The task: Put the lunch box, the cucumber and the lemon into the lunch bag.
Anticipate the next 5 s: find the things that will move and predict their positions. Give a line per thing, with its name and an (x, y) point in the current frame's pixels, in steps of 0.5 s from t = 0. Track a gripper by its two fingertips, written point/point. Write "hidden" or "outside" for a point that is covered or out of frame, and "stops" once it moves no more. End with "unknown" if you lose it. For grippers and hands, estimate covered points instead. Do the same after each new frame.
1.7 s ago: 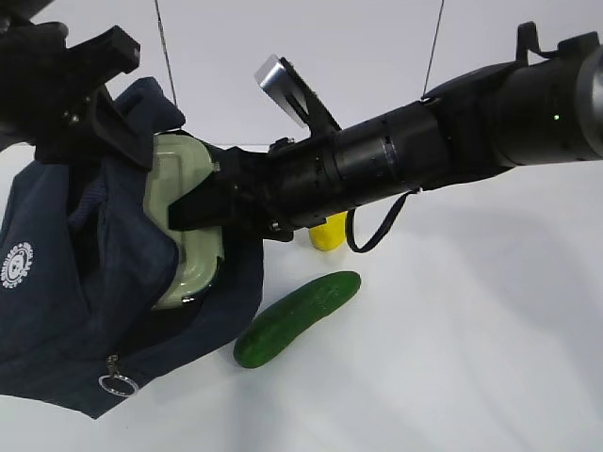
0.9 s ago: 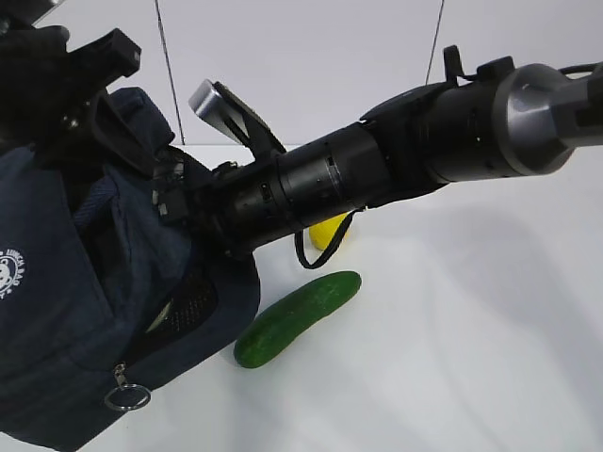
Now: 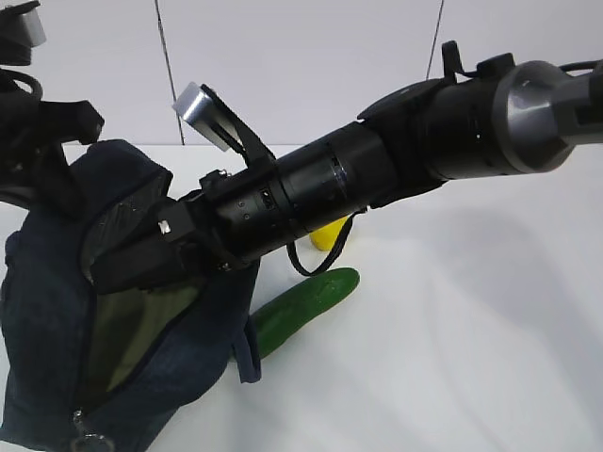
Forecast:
navy lunch bag: (122, 309) (112, 307) (103, 306) (98, 305) (97, 305) (97, 303) (97, 303) (96, 301) (96, 301) (97, 300) (111, 281)
pale green lunch box: (127, 334) (117, 336) (103, 337) (95, 337) (94, 336) (94, 335) (94, 335) (92, 334) (92, 334) (93, 333) (113, 317)
green cucumber: (294, 313) (299, 319) (301, 321) (301, 321) (301, 321) (300, 321) (300, 323) (315, 331) (312, 312) (325, 234) (266, 192)
robot's left gripper: (81, 212)/(81, 212) (59, 210)/(59, 210) (30, 215)/(30, 215) (32, 207)/(32, 207) (30, 203)/(30, 203) (32, 201)/(32, 201) (30, 201)/(30, 201) (27, 199)/(27, 199) (27, 198)/(27, 198) (29, 198)/(29, 198) (60, 178)/(60, 178)
robot's right gripper: (96, 285)/(131, 282) (131, 263)/(155, 245) (251, 223)/(260, 193) (309, 224)/(305, 190) (322, 268)/(309, 234) (319, 308)/(306, 275) (319, 330)/(306, 299) (329, 354)/(316, 324) (319, 332)/(312, 312) (324, 252)/(333, 234) (256, 207)/(280, 202)

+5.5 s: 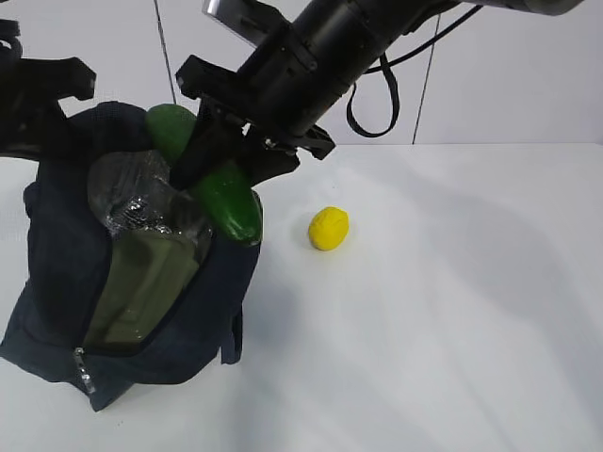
navy lunch bag: (134, 259) (130, 252) (127, 245) (137, 247) (140, 252) (144, 257) (148, 263) (141, 264) (138, 264) (134, 264) (132, 264)
pale green lunch box: (141, 295) (137, 288) (132, 281) (142, 285) (146, 289) (150, 293) (154, 298) (146, 299) (143, 299) (140, 299) (137, 299)
green cucumber: (204, 174) (198, 188) (191, 202) (181, 210) (172, 219) (163, 228) (154, 237) (164, 264) (154, 272) (143, 279) (135, 285)
robot's left gripper: (85, 155)/(85, 155) (84, 138)/(84, 138) (77, 134)/(77, 134) (85, 136)/(85, 136) (91, 145)/(91, 145) (95, 154)/(95, 154) (97, 153)/(97, 153) (90, 152)/(90, 152) (77, 154)/(77, 154) stops
robot's right gripper: (182, 186)/(212, 194) (170, 210)/(201, 214) (171, 215)/(202, 218) (160, 224)/(191, 227) (140, 208)/(171, 214) (134, 209)/(162, 211) (130, 213)/(170, 211) (163, 252)/(200, 242) (251, 185)/(278, 162) (305, 171)/(344, 164) (307, 205)/(344, 205)

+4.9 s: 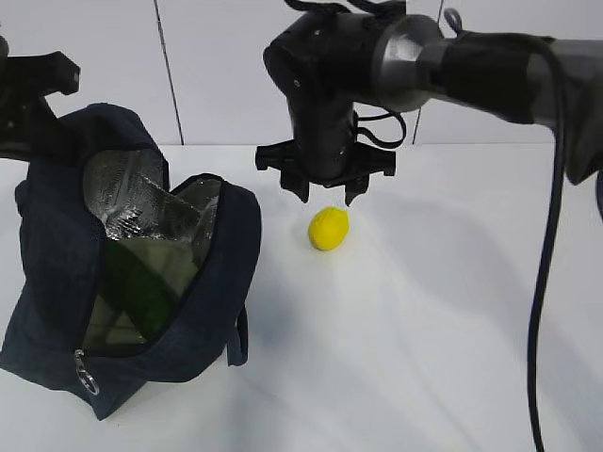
yellow lemon: (329, 229) (328, 229) (328, 229) (328, 230) (328, 230) (331, 231) (333, 217) (299, 170) (232, 99) (197, 103) (195, 177)
robot's left gripper: (77, 154)/(77, 154) (76, 155)/(76, 155) (76, 156)/(76, 156) (76, 157)/(76, 157) (76, 157)/(76, 157) (76, 157)/(76, 157) (76, 157)/(76, 157) (71, 156)/(71, 156) (67, 157)/(67, 157) stops
robot's right gripper: (308, 196)/(345, 197) (317, 198)/(357, 203) (306, 215)/(345, 225) (308, 216)/(345, 226) (311, 220)/(349, 230) (317, 222)/(346, 229) (335, 227)/(362, 231) (284, 162)/(314, 164) (213, 112)/(246, 109) (172, 50)/(211, 49) (182, 169)/(219, 162)

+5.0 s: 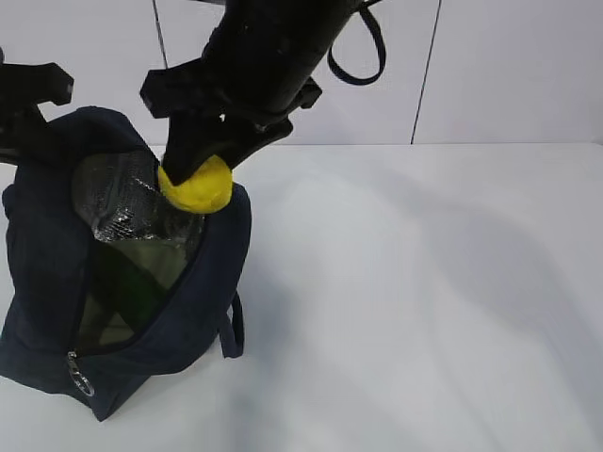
yellow lemon: (195, 183) (147, 195) (144, 248) (166, 266) (181, 281) stops
robot's right gripper: (176, 174)/(213, 166) (133, 185)/(167, 175) (118, 235)/(154, 218) (122, 215)/(158, 192) (190, 157)/(231, 140) (218, 180)/(263, 172) (229, 244)/(272, 249) (236, 290)/(270, 302) (216, 286)/(248, 293) (207, 268)/(239, 274) (210, 285)/(239, 290)

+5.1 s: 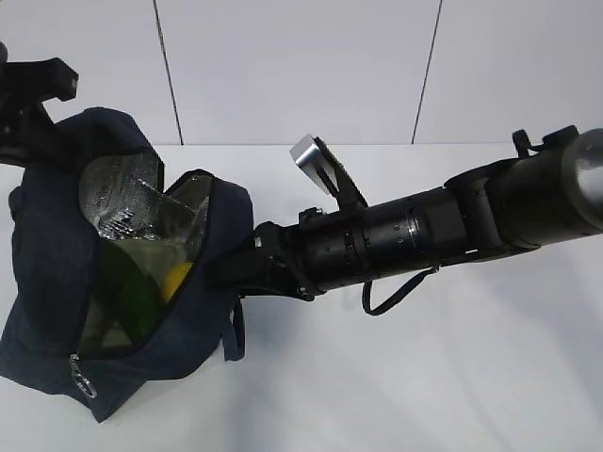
navy lunch bag: (126, 266) (120, 270) (116, 276) (130, 280) (174, 279) (219, 281) (238, 271) (246, 266) (245, 266) (247, 268) (249, 269)
pale green lunch box: (132, 300) (129, 305) (125, 310) (133, 315) (151, 315) hidden hidden hidden hidden hidden hidden
green cucumber: (125, 288) (120, 293) (114, 298) (122, 300) (144, 297) hidden hidden hidden hidden hidden hidden
yellow lemon: (184, 283) (178, 287) (174, 286) (179, 272) (204, 256) (236, 252) (254, 250) (259, 248) (255, 245) hidden hidden
robot's left gripper: (73, 161)/(73, 161) (73, 162)/(73, 162) (59, 173)/(59, 173) (100, 188)/(100, 188) (158, 219)/(158, 219) (208, 209)/(208, 209) (217, 198)/(217, 198) (221, 207)/(221, 207) (216, 203)/(216, 203) (212, 200)/(213, 200) (206, 206)/(227, 201)
robot's right gripper: (206, 283)/(231, 288) (208, 281)/(214, 283) (205, 283)/(205, 284) (209, 260)/(209, 260) (242, 236)/(243, 237) (267, 233)/(267, 233) (286, 216)/(287, 216) (291, 215)/(291, 215) (285, 208)/(285, 208) (274, 203)/(286, 202) (267, 205)/(287, 202)

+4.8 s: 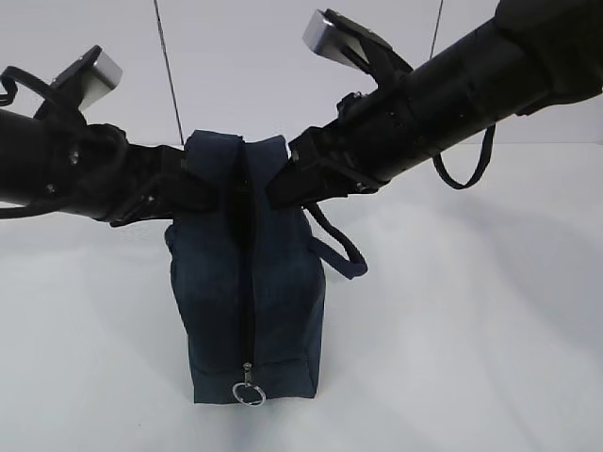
navy lunch bag: (249, 269) (250, 268) (260, 266) stops
robot's left gripper: (205, 203)/(222, 198) (202, 194)/(224, 190) (148, 153)/(170, 156) (132, 169)/(152, 181) (74, 140)/(94, 164) (70, 132)/(90, 153) (89, 194)/(110, 209) (125, 261)/(140, 284) (163, 292)/(176, 313) (178, 289)/(191, 309) (197, 273)/(209, 290)
robot's right gripper: (267, 203)/(288, 200) (263, 203)/(284, 200) (292, 202)/(310, 193) (362, 197)/(380, 184) (390, 170)/(410, 156) (421, 170)/(443, 155) (433, 247)/(455, 230) (396, 374)/(412, 348) (381, 396)/(397, 371) (333, 408)/(346, 385) (314, 436)/(326, 411)

